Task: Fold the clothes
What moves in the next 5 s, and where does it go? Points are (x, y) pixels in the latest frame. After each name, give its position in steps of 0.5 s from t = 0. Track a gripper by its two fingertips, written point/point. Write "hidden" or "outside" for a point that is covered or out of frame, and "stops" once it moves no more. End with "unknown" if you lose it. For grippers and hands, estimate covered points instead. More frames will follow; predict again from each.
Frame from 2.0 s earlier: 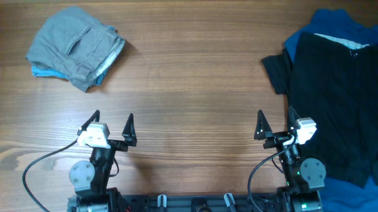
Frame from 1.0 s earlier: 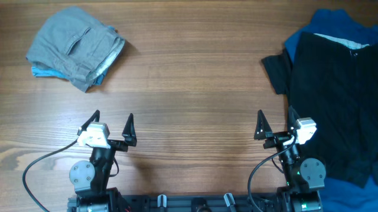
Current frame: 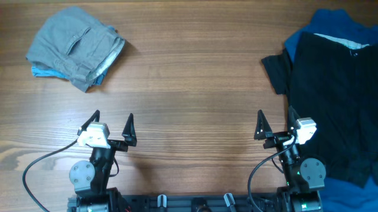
black shorts: (341, 107) (341, 107) (341, 107) (341, 107) (341, 107) (341, 107) (341, 107) (341, 77) (223, 120) stops
blue shirt: (346, 113) (346, 113) (346, 113) (346, 113) (346, 113) (346, 113) (346, 113) (346, 113) (286, 105) stops
black T-shirt: (328, 100) (328, 100) (328, 100) (328, 100) (328, 100) (328, 100) (328, 100) (328, 100) (346, 79) stops
robot's left gripper: (100, 111)/(130, 114) (101, 110)/(132, 114) (96, 89)/(131, 100) (97, 59)/(126, 58) (100, 62)/(128, 61) (102, 62)/(129, 60) (102, 61)/(129, 60) (88, 50)/(118, 50) (60, 53)/(95, 52) (129, 74)/(155, 80) (185, 63)/(202, 73)
robot's right gripper: (260, 111)/(289, 107) (261, 110)/(288, 107) (252, 107)/(275, 98) (252, 44)/(280, 45) (284, 43)/(309, 54) (293, 59)/(309, 68) (303, 66)/(312, 71) (310, 31)/(311, 31) (150, 121)/(166, 101) (246, 60)/(267, 64) (253, 61)/(274, 68)

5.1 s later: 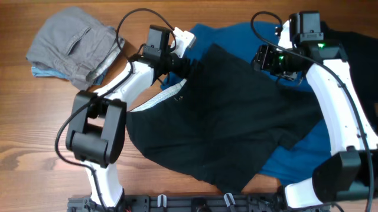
black shorts: (223, 120) (223, 119) (223, 117) (209, 106) (196, 106) (175, 106) (194, 96) stops
blue shirt: (286, 105) (286, 105) (286, 105) (286, 105) (286, 105) (286, 105) (321, 108) (321, 108) (338, 119) (350, 127) (350, 127)
black T-shirt: (346, 79) (346, 79) (346, 79) (346, 79) (346, 79) (346, 79) (373, 65) (373, 65) (375, 63) stops
robot's left gripper: (187, 56)/(204, 66) (197, 65)/(210, 73) (198, 66)/(198, 66) (160, 55)/(160, 56) (135, 55)/(136, 55) (110, 53)/(111, 53) (108, 50)/(112, 50) (108, 56)/(122, 56) (105, 56)/(126, 57) (105, 75)/(131, 75) (122, 76)/(143, 76)
robot's right gripper: (252, 63)/(272, 69) (251, 64)/(271, 70) (254, 65)/(271, 70) (261, 74)/(264, 74) (257, 58)/(261, 60) (270, 61)/(270, 61) outside (273, 92)/(275, 93) outside (342, 44)/(349, 53) (247, 34)/(267, 34)

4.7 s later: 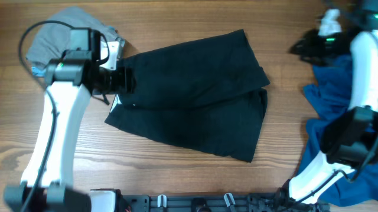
black shorts: (194, 96) (194, 96) (194, 96) (194, 96) (194, 96) (194, 96) (208, 85) (211, 82) (212, 84) (216, 85) (221, 84)
robot's left gripper: (114, 84)/(135, 83) (124, 77)/(145, 77) (124, 77)/(145, 77) (124, 75)/(145, 74) (124, 73)/(146, 73) (128, 74)/(150, 74) (125, 64)/(150, 65) (116, 77)/(140, 78) (132, 100)/(133, 100) (132, 114)/(134, 114) (140, 84)/(150, 82)
robot's right gripper: (285, 52)/(295, 58) (245, 29)/(263, 30) (235, 42)/(247, 43) (258, 27)/(261, 28) (225, 36)/(243, 36) (237, 40)/(237, 40) (289, 3)/(300, 5) (287, 38)/(306, 48) (264, 93)/(279, 103) (268, 117)/(270, 119) (294, 85)/(302, 93)

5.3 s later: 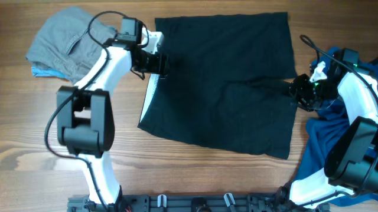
black shorts: (221, 84) (221, 84) (221, 84) (221, 84) (221, 84) (221, 84) (221, 84) (215, 84) (208, 83) (209, 83) (204, 84)
robot's left gripper: (157, 67)/(172, 68) (162, 71)/(169, 71) (160, 72)/(168, 72) (164, 71)/(173, 71) (160, 57)/(160, 57) (151, 65)/(162, 65) (172, 73)/(173, 73) (149, 53)/(149, 53) (129, 74)/(142, 73) (141, 91)/(155, 90) (143, 89)/(143, 89)
robot's right gripper: (282, 93)/(291, 102) (272, 92)/(282, 99) (259, 118)/(266, 122) (260, 115)/(266, 120) (260, 115)/(266, 120) (260, 115)/(266, 120) (260, 115)/(266, 120) (260, 118)/(266, 123) (258, 116)/(269, 124) (271, 112)/(286, 122) (271, 112)/(287, 122)

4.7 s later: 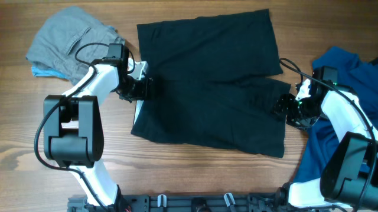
black shorts: (209, 83) (201, 85) (200, 85) (200, 85) (199, 82) (198, 80) (198, 80) (198, 80) (198, 82) (213, 86) (213, 83)
robot's left gripper: (150, 97)/(151, 97) (138, 83)/(138, 83) (135, 84)/(136, 84) (135, 84)/(135, 84) (131, 82)/(131, 82) (120, 81)/(134, 78) (116, 104)/(131, 100) (114, 125)/(125, 119) (123, 130)/(123, 130) (114, 115)/(114, 115) (119, 94)/(120, 94)
robot's right gripper: (271, 112)/(287, 122) (272, 113)/(288, 123) (268, 105)/(275, 110) (271, 101)/(272, 101) (275, 81)/(275, 81) (274, 72)/(281, 78) (268, 120)/(276, 128) (254, 137)/(267, 147) (259, 143)/(259, 143) (306, 100)/(307, 100) (292, 46)/(292, 46)

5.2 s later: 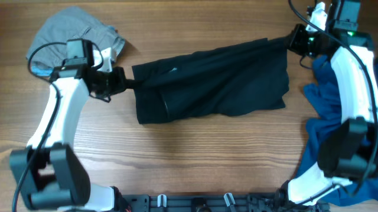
black shorts: (213, 82) (211, 82) (211, 82) (198, 91) (207, 92) (227, 92) (227, 92) (234, 92) (216, 89) (199, 88) (181, 88)
robot's left gripper: (128, 84)/(128, 84) (114, 101)/(138, 93) (142, 103)/(143, 103) (115, 98)/(133, 92) (127, 101)/(129, 100) (129, 93)/(141, 89) (140, 92)/(161, 90) (162, 96)/(175, 95) (153, 98)/(153, 98) (139, 84)/(140, 84) (120, 70)/(120, 70)
robot's right gripper: (284, 39)/(285, 40) (280, 71)/(299, 83) (280, 95)/(280, 96) (279, 104)/(296, 115) (264, 122)/(265, 122) (297, 66)/(306, 72) (260, 79)/(261, 79) (260, 96)/(260, 96) (266, 89)/(266, 89) (266, 88)/(266, 88) (252, 116)/(253, 116)

